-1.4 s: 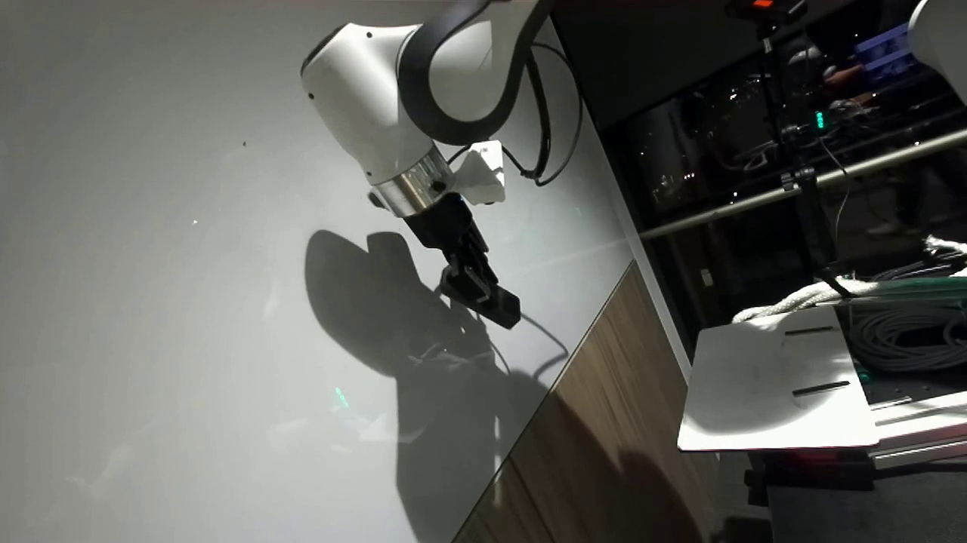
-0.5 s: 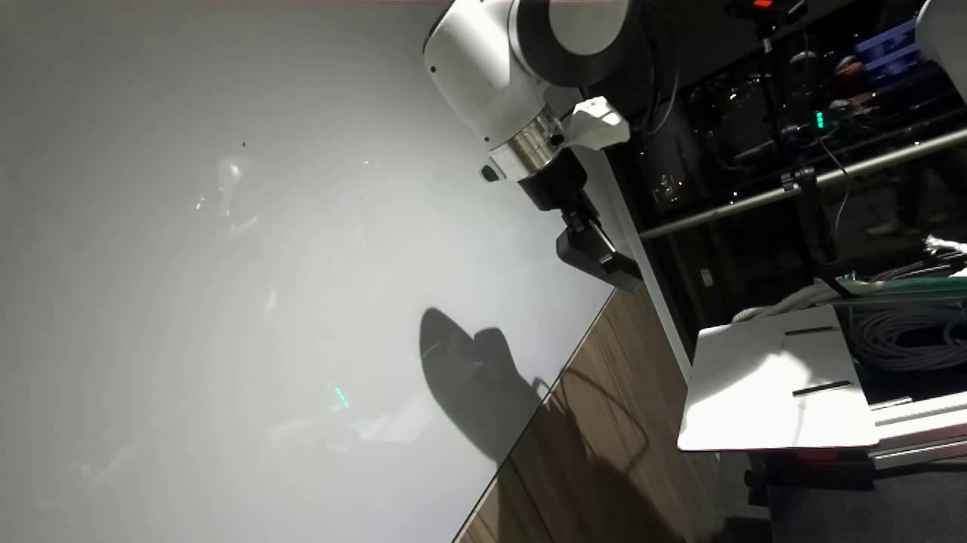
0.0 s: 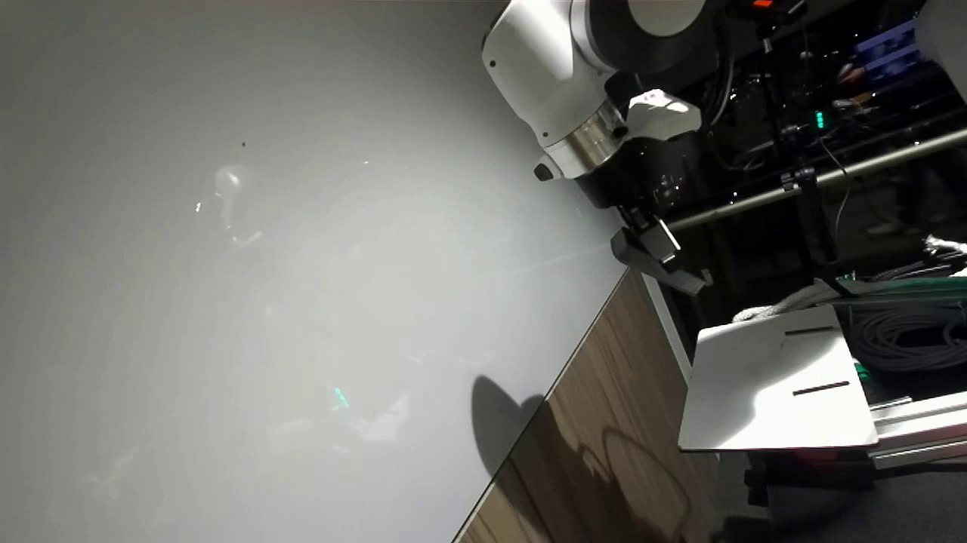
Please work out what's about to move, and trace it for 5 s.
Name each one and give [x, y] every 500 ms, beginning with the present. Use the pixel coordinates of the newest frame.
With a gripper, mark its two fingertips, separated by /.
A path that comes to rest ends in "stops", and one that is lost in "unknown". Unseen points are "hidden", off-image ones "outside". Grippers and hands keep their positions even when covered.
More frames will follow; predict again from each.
black whiteboard eraser: [659, 262] [675, 273] [691, 284] [706, 295] [717, 306] [726, 315] [730, 318] [734, 322] [736, 324] [727, 328] [725, 334]
gripper: [662, 250]/[674, 268] [705, 271]/[715, 287] [707, 271]/[712, 285] [713, 281]/[718, 296] [724, 293]/[730, 307] [734, 303]/[740, 317] [742, 310]/[747, 325] [743, 312]/[748, 326] [743, 312]/[749, 326] [736, 313]/[741, 328] [729, 321]/[734, 336]

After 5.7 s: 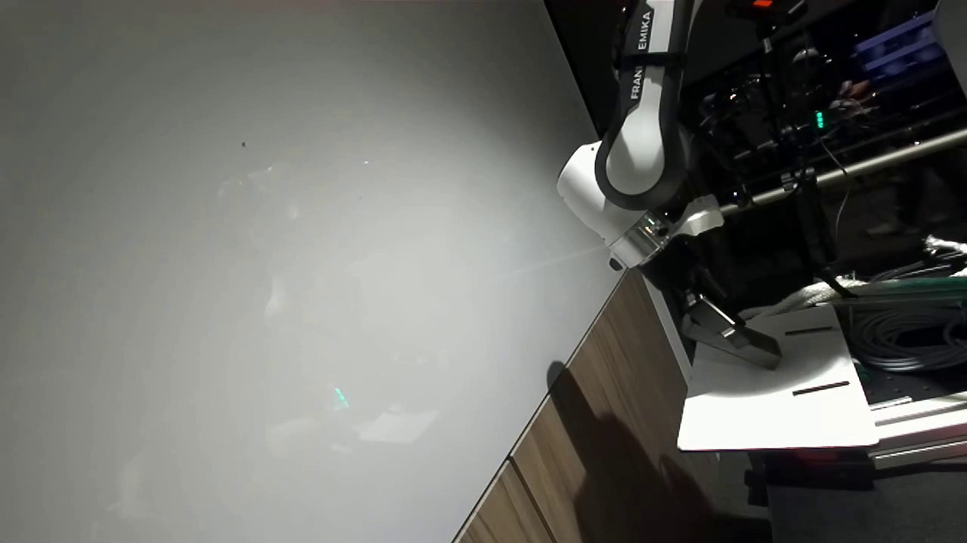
black whiteboard eraser: [731, 339] [728, 348] [719, 368] stops
gripper: [739, 328]/[744, 343] [734, 323]/[741, 345] [731, 319]/[739, 345] [727, 320]/[735, 346] [725, 330]/[736, 357] [730, 345]/[746, 373] [729, 350]/[744, 373] [727, 349]/[744, 375] [711, 340]/[728, 371] [667, 310]/[681, 340] [643, 262]/[655, 288]

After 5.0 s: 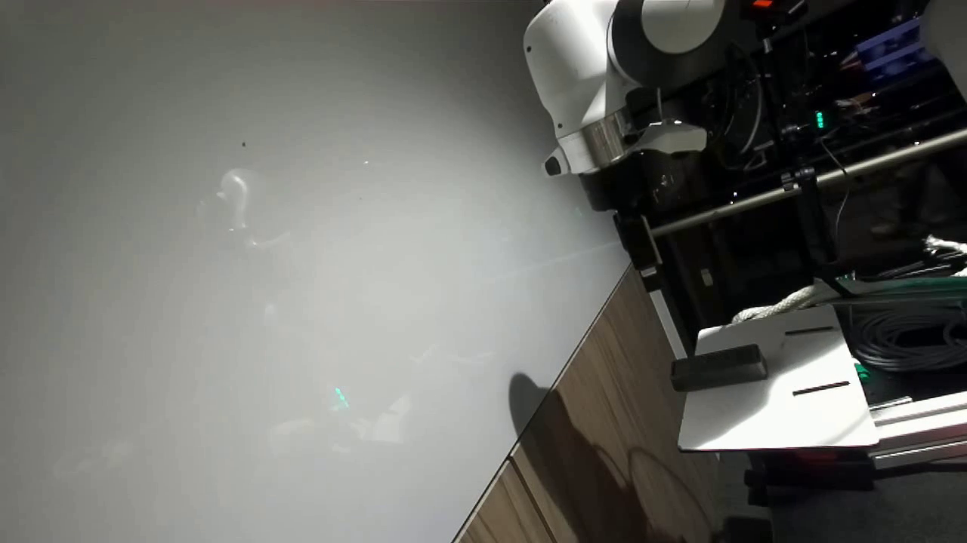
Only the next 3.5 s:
gripper: [643, 262]/[655, 288] [654, 240]/[665, 264] stops

